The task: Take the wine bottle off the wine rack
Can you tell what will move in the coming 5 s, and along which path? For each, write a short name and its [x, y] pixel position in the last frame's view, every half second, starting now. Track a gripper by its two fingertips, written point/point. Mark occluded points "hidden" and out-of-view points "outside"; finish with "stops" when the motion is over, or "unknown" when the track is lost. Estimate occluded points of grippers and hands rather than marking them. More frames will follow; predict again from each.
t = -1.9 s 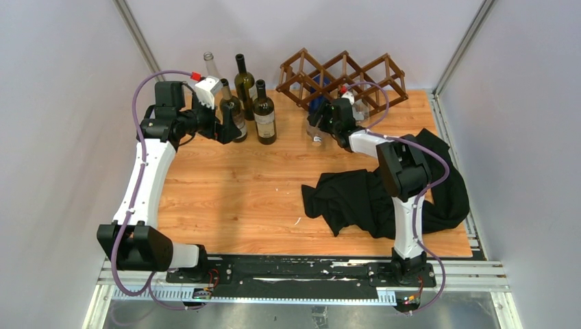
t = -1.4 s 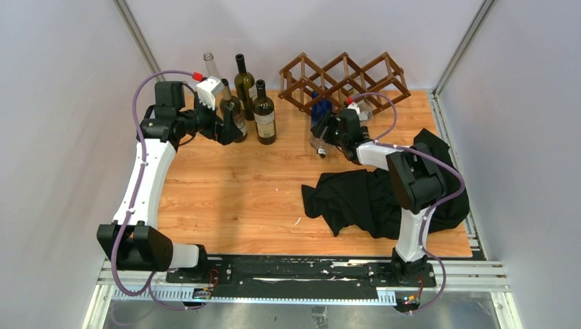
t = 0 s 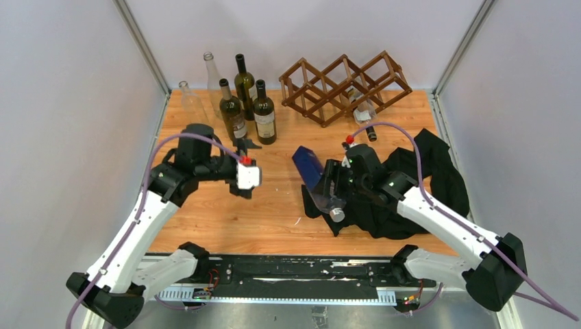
blue square glass bottle: [316, 181] [299, 181] [285, 181] [272, 181] [270, 179] [271, 166] [278, 171] [281, 174] [272, 161] [250, 145] [242, 140]
robot's left gripper: [261, 148]/[261, 181] [272, 161]/[264, 190] [275, 166]/[267, 192] [274, 171]/[269, 190] [267, 178]/[268, 198] [273, 158]/[280, 176] [283, 172]/[285, 190] [272, 153]/[278, 181] [217, 124]/[239, 135] [190, 118]/[217, 121] [191, 120]/[217, 123]
robot's right gripper: [313, 191]/[329, 193] [284, 197]/[300, 196] [270, 193]/[286, 191] [270, 195]/[285, 191] [291, 174]/[308, 162] [305, 179]/[321, 160] [276, 171]/[291, 151] [272, 168]/[282, 153] [267, 146]/[282, 134] [237, 132]/[252, 123] [231, 131]/[246, 121]

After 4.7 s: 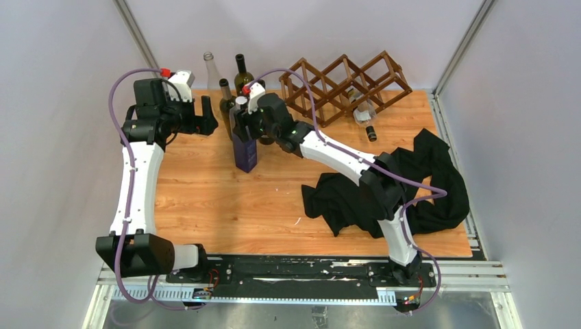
clear bottle with black and gold label: [363, 110] [363, 110] [363, 110] [363, 110] [363, 110] [363, 110] [363, 109] [363, 109] [362, 112] [364, 122] [370, 137]
robot's left gripper: [191, 119]/[217, 122] [191, 120]/[217, 123] [190, 118]/[217, 122] [191, 116]/[218, 120] [198, 117]/[223, 121] [200, 117]/[224, 121] [201, 117]/[225, 122] [202, 118]/[225, 123] [203, 118]/[226, 124] [205, 116]/[228, 123] [224, 114]/[244, 131]
robot's right gripper: [234, 130]/[249, 121] [228, 134]/[244, 122] [227, 132]/[246, 115] [306, 106]/[330, 99] [358, 118]/[379, 124] [360, 119]/[379, 126] [359, 117]/[376, 125] [359, 115]/[372, 123] [359, 121]/[369, 128] [362, 134]/[373, 141] [369, 154]/[381, 161]

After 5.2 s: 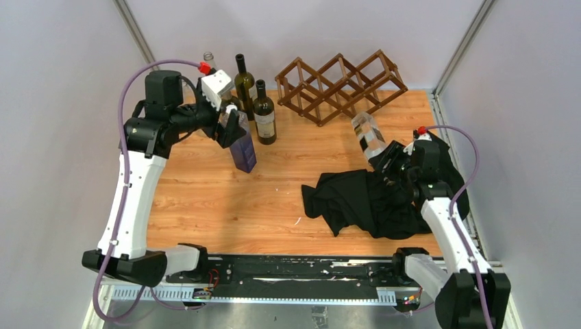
clear bottle with black and gold label: [372, 143] [352, 155] [322, 158] [314, 161] [312, 164] [310, 166] [306, 170] [302, 174] [302, 175] [312, 165] [295, 144]
robot's left gripper: [227, 110]/[247, 131] [246, 117]/[258, 150] [288, 146]/[284, 179] [300, 150]/[290, 180] [307, 151]/[294, 178] [306, 153]/[297, 173] [299, 153]/[299, 175] [300, 160]/[304, 181] [297, 160]/[301, 181] [249, 136]/[263, 160] [202, 155]/[224, 168]
robot's right gripper: [371, 160]/[384, 167] [356, 174]/[373, 176] [330, 177]/[347, 174] [320, 180]/[336, 178] [313, 184]/[328, 183] [312, 181]/[327, 180] [329, 167]/[348, 162] [323, 158]/[340, 152] [312, 144]/[319, 142] [306, 139]/[314, 135] [286, 118]/[293, 115]

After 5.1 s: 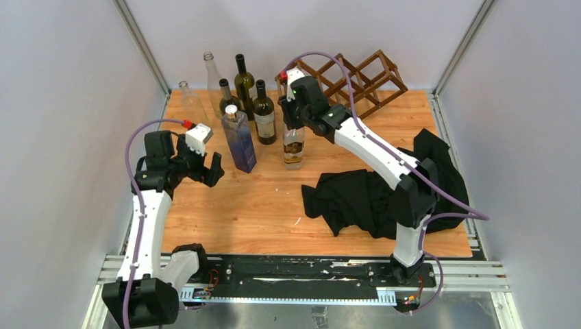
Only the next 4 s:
robot's left gripper: [202, 158]/[224, 171] [201, 161]/[225, 167] [202, 158]/[226, 162] stops
robot's right gripper: [285, 119]/[292, 116] [281, 116]/[288, 113] [276, 115]/[299, 105] [317, 128]/[345, 119] [394, 165]/[423, 171] [397, 174]/[423, 182] [387, 163]/[413, 166] [385, 178]/[411, 179] [383, 162]/[410, 163]

